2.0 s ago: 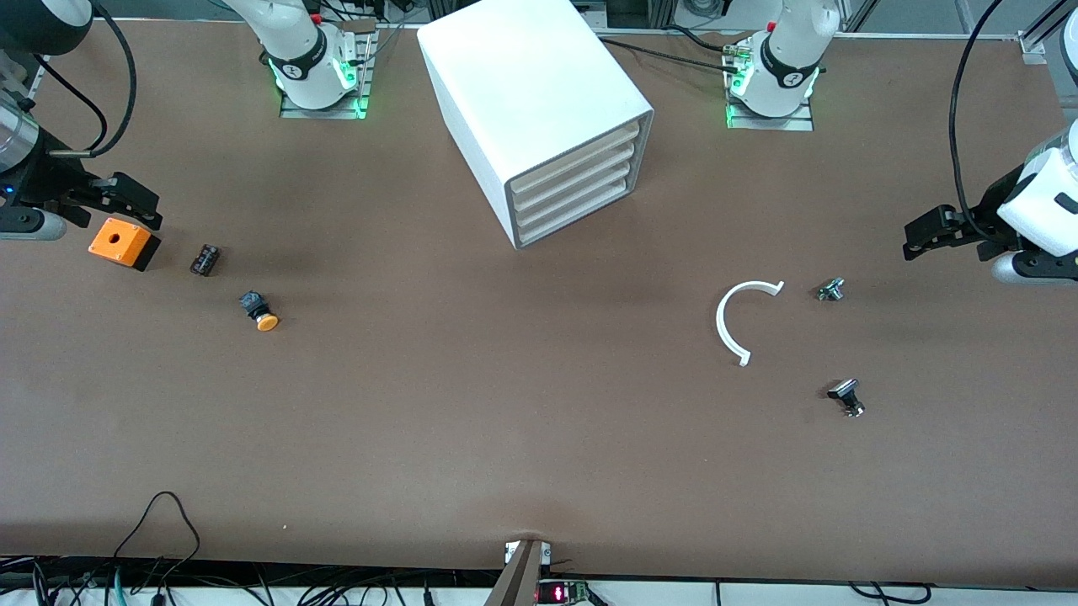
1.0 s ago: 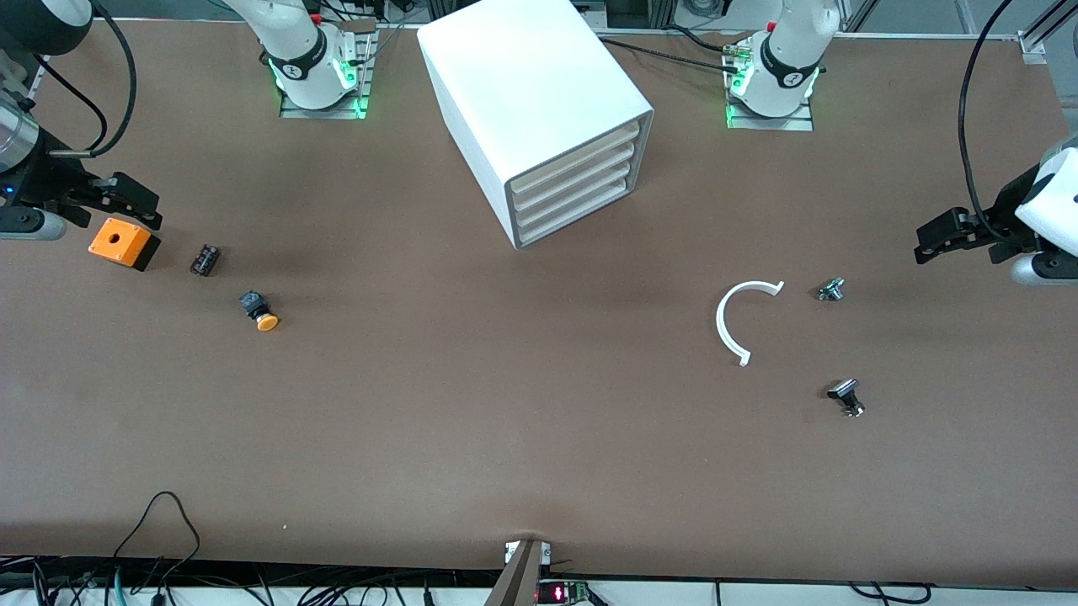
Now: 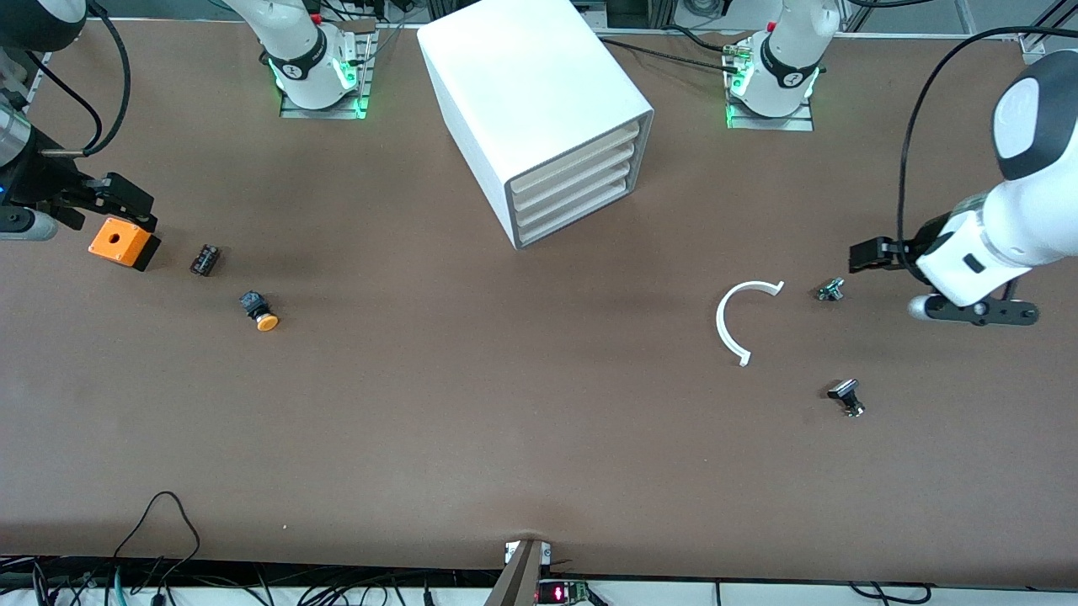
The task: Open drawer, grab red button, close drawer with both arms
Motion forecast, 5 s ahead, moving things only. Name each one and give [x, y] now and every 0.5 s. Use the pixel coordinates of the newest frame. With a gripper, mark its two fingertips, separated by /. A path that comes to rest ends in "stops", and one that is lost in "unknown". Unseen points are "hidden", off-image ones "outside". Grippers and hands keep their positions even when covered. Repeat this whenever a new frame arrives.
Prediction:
white drawer: [544, 118] [544, 118] [544, 118] [544, 118] [544, 118] [544, 118] [544, 118] [550, 128] [589, 195] [602, 218] [606, 226]
red push button: hidden hidden hidden hidden hidden hidden hidden hidden [605, 215] [620, 240] [625, 247]
robot's left gripper: [850, 266]/[910, 271] [782, 266]/[830, 274] [705, 240]/[733, 250] [649, 200]/[670, 212] [618, 172]/[635, 188] [591, 151]/[606, 168] [592, 152]/[599, 161] [598, 159]/[600, 162] [641, 227]/[643, 229] [665, 263]/[671, 269] [696, 287]/[718, 307]
robot's right gripper: [84, 224]/[150, 227] [168, 257]/[228, 253] [188, 263]/[248, 258] [194, 265]/[254, 254] [188, 268]/[249, 256] [201, 270]/[263, 254] [230, 270]/[290, 248] [248, 275]/[308, 251] [308, 281]/[363, 252] [405, 253]/[454, 214] [493, 223]/[532, 179]

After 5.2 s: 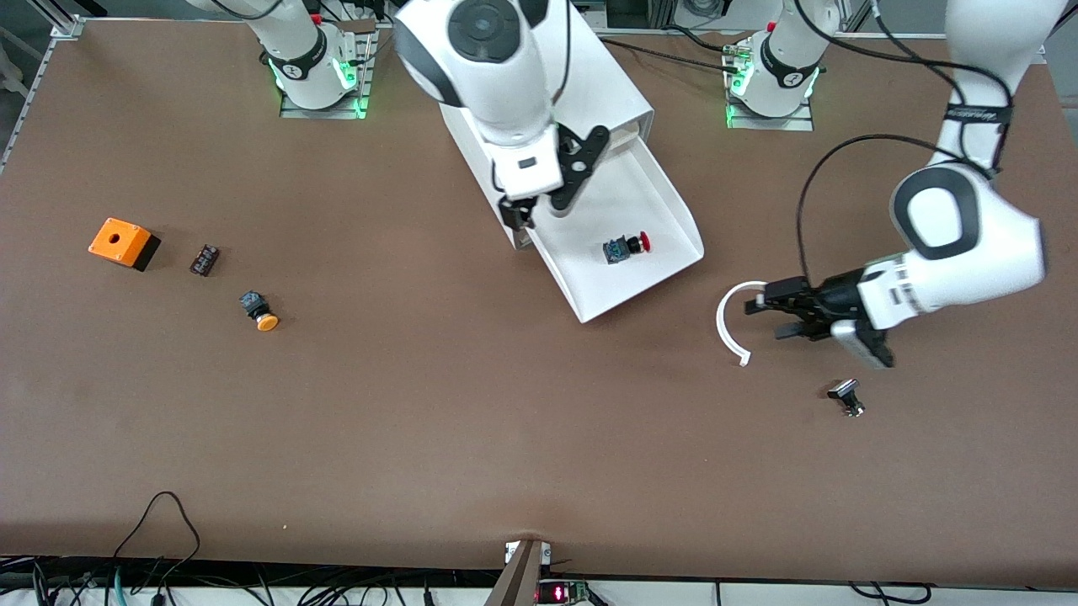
red push button: [625, 247] [625, 247] [625, 247] [625, 247] [625, 247] [625, 247] [625, 247] [626, 246] [628, 244] [618, 244] [561, 270]
robot's left gripper: [743, 309]/[770, 332] [874, 287]/[921, 317] [919, 233]/[987, 239] [907, 236]/[974, 236] [910, 238]/[976, 238] [909, 238]/[975, 238] [909, 238]/[975, 238] [910, 238]/[976, 238] [910, 238]/[976, 238] [911, 242]/[977, 241] [905, 248]/[970, 247]
robot's right gripper: [527, 226]/[557, 180] [576, 246]/[593, 199] [591, 266]/[588, 219] [600, 269]/[583, 226] [614, 281]/[597, 241] [618, 278]/[601, 238] [620, 274]/[603, 236] [623, 264]/[611, 239] [626, 260]/[618, 242] [618, 253]/[616, 233] [550, 284]/[558, 262]

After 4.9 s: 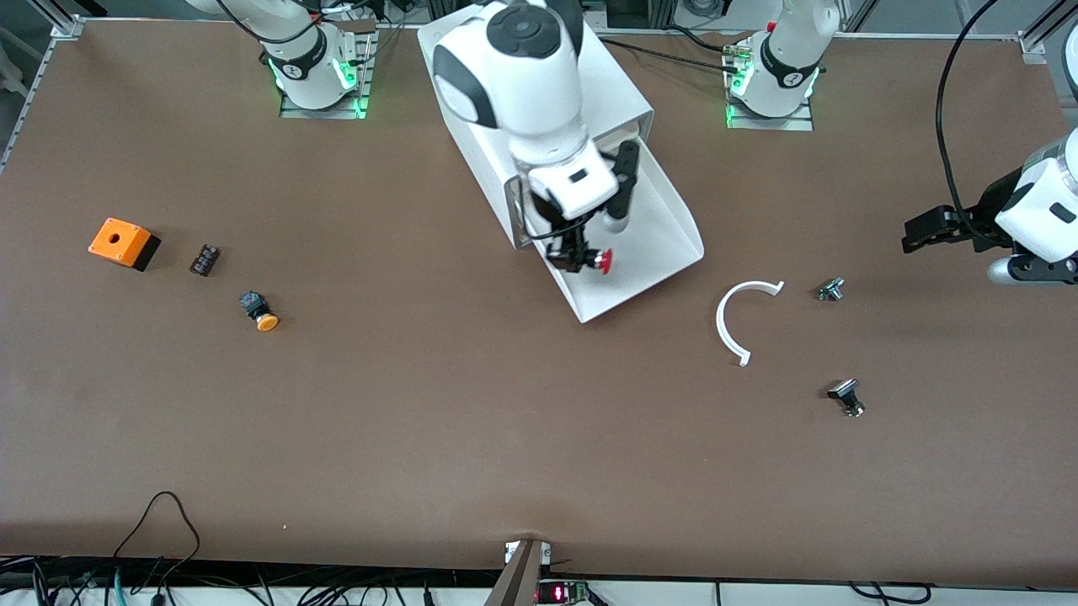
white drawer: [606, 226] [606, 226] [606, 226] [606, 226] [606, 226] [606, 226] [591, 199] [574, 169] [560, 145] [548, 124] [544, 118]
red push button: [584, 259] [490, 303] [417, 323] [383, 322] [361, 313] [339, 304] [336, 298] stops
robot's left gripper: [907, 246]/[972, 246] [897, 254]/[961, 254] [881, 270]/[943, 275] [812, 290]/[870, 288] [715, 347]/[763, 336] [654, 344]/[696, 329] [631, 316]/[672, 301] [608, 273]/[648, 259] [570, 208]/[611, 201] [571, 198]/[612, 191] [638, 283]/[676, 264]
robot's right gripper: [573, 272]/[579, 250] [478, 306]/[493, 288] [401, 321]/[421, 307] [362, 316]/[382, 305] [339, 310]/[359, 301] [325, 301]/[344, 293] [319, 292]/[342, 284] [301, 301]/[346, 288] [278, 300]/[330, 287] [222, 310]/[277, 303] [149, 270]/[209, 266]

